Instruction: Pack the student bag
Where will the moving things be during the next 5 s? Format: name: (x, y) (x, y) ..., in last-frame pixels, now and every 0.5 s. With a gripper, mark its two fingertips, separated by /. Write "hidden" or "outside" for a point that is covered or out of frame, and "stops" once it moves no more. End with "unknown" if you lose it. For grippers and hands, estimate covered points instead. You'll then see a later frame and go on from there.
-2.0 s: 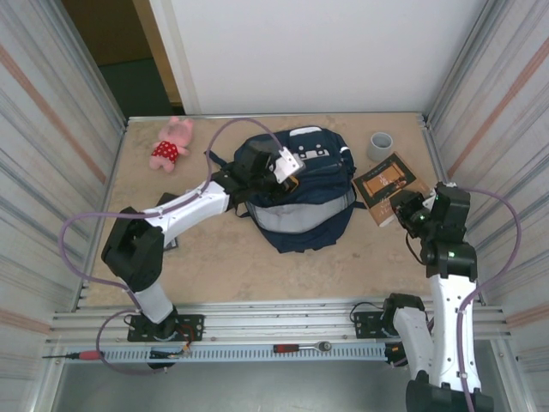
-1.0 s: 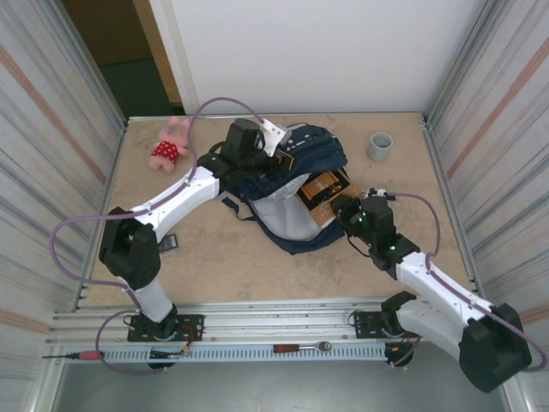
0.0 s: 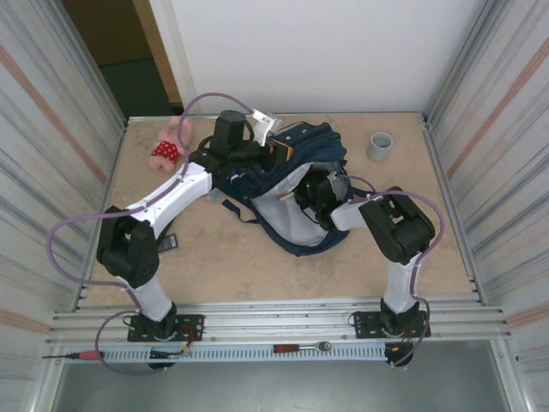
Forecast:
left gripper: (289, 155)/(287, 160) (288, 155)/(286, 160) (291, 178)/(288, 182) (281, 193)/(279, 197) (262, 197)/(261, 203) (243, 202)/(243, 209) (241, 206)/(241, 213) (249, 209)/(248, 215) (257, 213)/(256, 218) (262, 219)/(260, 224) (267, 225)/(264, 230)
right gripper: (296, 186)/(297, 191) (300, 188)/(306, 208) (334, 196)/(343, 220) (339, 208)/(349, 229) (318, 222)/(329, 236) (297, 236)/(308, 244) (295, 233)/(304, 239) (304, 221)/(311, 227) (310, 211)/(315, 217) (301, 215)/(306, 221) (293, 220)/(298, 226)

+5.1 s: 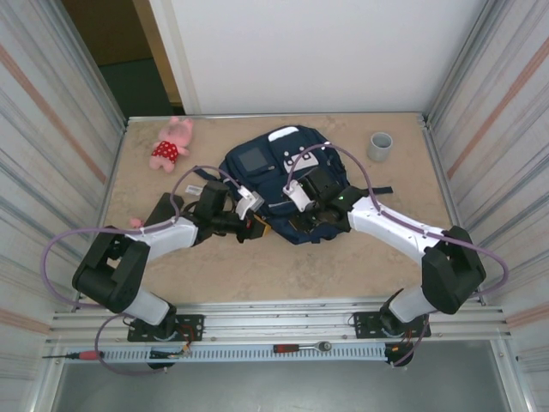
left gripper: (269, 227)/(265, 232) (265, 230)/(262, 236) (270, 237)/(266, 244) (296, 251)/(291, 257) (262, 219)/(271, 240) (266, 232)/(267, 241) (278, 234)/(277, 240) (279, 233)/(278, 239) (281, 232)/(279, 237) stops
right gripper: (291, 221)/(296, 227) (317, 208)/(325, 220) (311, 226)/(323, 243) (309, 227)/(321, 243) (318, 216)/(329, 228) (316, 215)/(322, 224) (313, 223)/(317, 233) (304, 225)/(307, 234) (295, 228)/(297, 235) (286, 230)/(287, 237) (293, 227)/(295, 234)

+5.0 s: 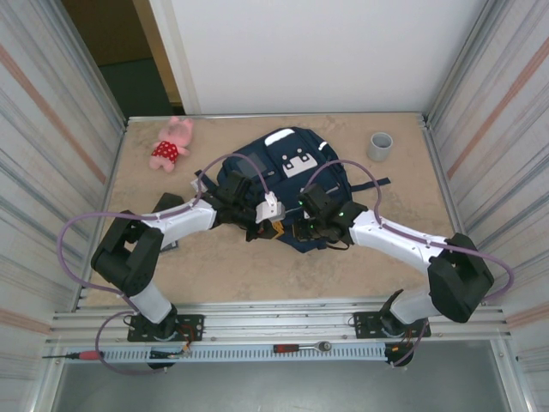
left gripper: (282, 229)/(280, 234) (282, 229)/(279, 234) (281, 229)/(279, 234) (280, 229)/(277, 234) (278, 229)/(275, 234) (274, 226)/(271, 232) (266, 227)/(261, 235) (257, 229)/(250, 238) (243, 210)/(237, 218) (250, 216)/(237, 232) (259, 224)/(247, 242)
right gripper: (293, 227)/(295, 234) (292, 227)/(294, 234) (296, 226)/(298, 233) (310, 225)/(311, 232) (308, 226)/(309, 232) (319, 223)/(320, 230) (312, 230)/(313, 237) (304, 237)/(306, 244) (285, 241)/(287, 248) (269, 238)/(271, 245) (267, 237)/(269, 244)

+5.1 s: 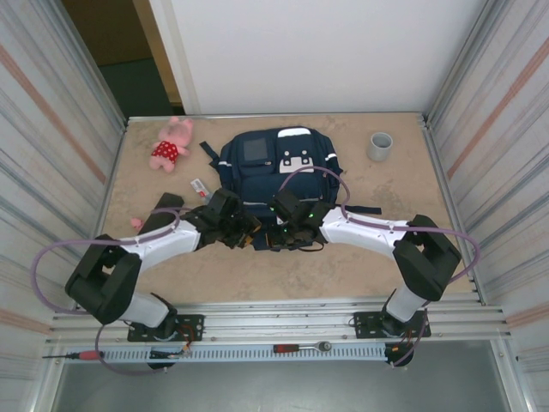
navy backpack: (279, 186) (275, 187) (272, 188) (270, 190) (268, 190) (266, 190) (265, 189) (266, 190) stops
left gripper: (260, 226)/(249, 244) (264, 223)/(249, 242) (268, 220)/(250, 239) (280, 221)/(262, 241) (265, 225)/(257, 235) (254, 227)/(248, 234) (250, 229)/(244, 236) (272, 213)/(269, 222) (289, 220)/(284, 227) (288, 219)/(283, 225) (278, 210)/(274, 218)
right gripper: (267, 237)/(269, 244) (280, 234)/(281, 241) (293, 230)/(294, 237) (296, 229)/(298, 236) (302, 226)/(303, 233) (309, 216)/(310, 223) (314, 204)/(316, 211) (311, 200)/(312, 207) (312, 201)/(313, 208) (316, 201)/(318, 208) (320, 195)/(322, 203)

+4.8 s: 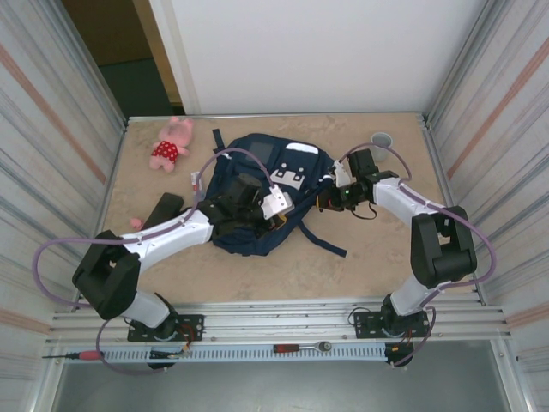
navy backpack: (268, 192) (269, 196) (270, 196) (275, 199) (277, 200) (277, 200) (277, 199) (276, 198) (275, 196) (273, 194) (270, 196)
left gripper: (286, 219)/(280, 225) (268, 197)/(264, 207) (238, 200)/(238, 206) (267, 217)/(266, 224) (273, 221)/(269, 228) (276, 226)/(272, 235) (282, 225)/(279, 232) (284, 214)/(280, 219) (285, 200)/(280, 206) (285, 187)/(280, 193) (284, 184)/(279, 190)
right gripper: (317, 199)/(319, 206) (325, 189)/(326, 197) (298, 216)/(305, 226) (316, 208)/(324, 217) (312, 211)/(326, 226) (306, 222)/(324, 239) (308, 223)/(329, 241) (310, 222)/(330, 242) (311, 226)/(329, 244) (312, 229)/(327, 246) (322, 222)/(328, 234)

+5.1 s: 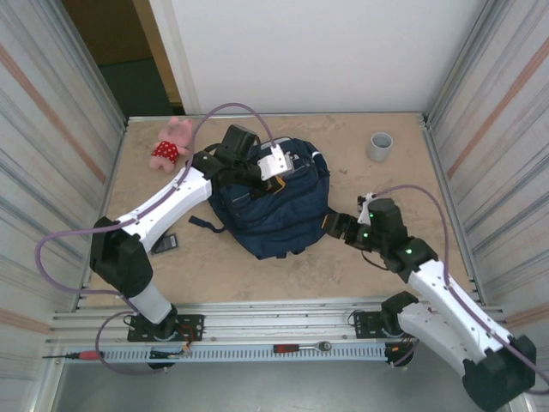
navy backpack: (269, 197) (270, 207) (271, 209) (271, 210) (271, 212) (267, 213) (262, 214) stops
left gripper: (283, 184)/(279, 190) (280, 201)/(277, 206) (280, 208)/(276, 213) (290, 220)/(285, 227) (297, 217)/(293, 223) (288, 215)/(284, 221) (278, 213)/(275, 218) (273, 212)/(269, 216) stops
right gripper: (324, 221)/(328, 231) (314, 207)/(328, 225) (308, 205)/(324, 222) (307, 212)/(321, 226) (303, 215)/(316, 228) (307, 207)/(315, 220) (311, 199)/(315, 212) (313, 194)/(314, 207) (313, 200)/(314, 212) stops

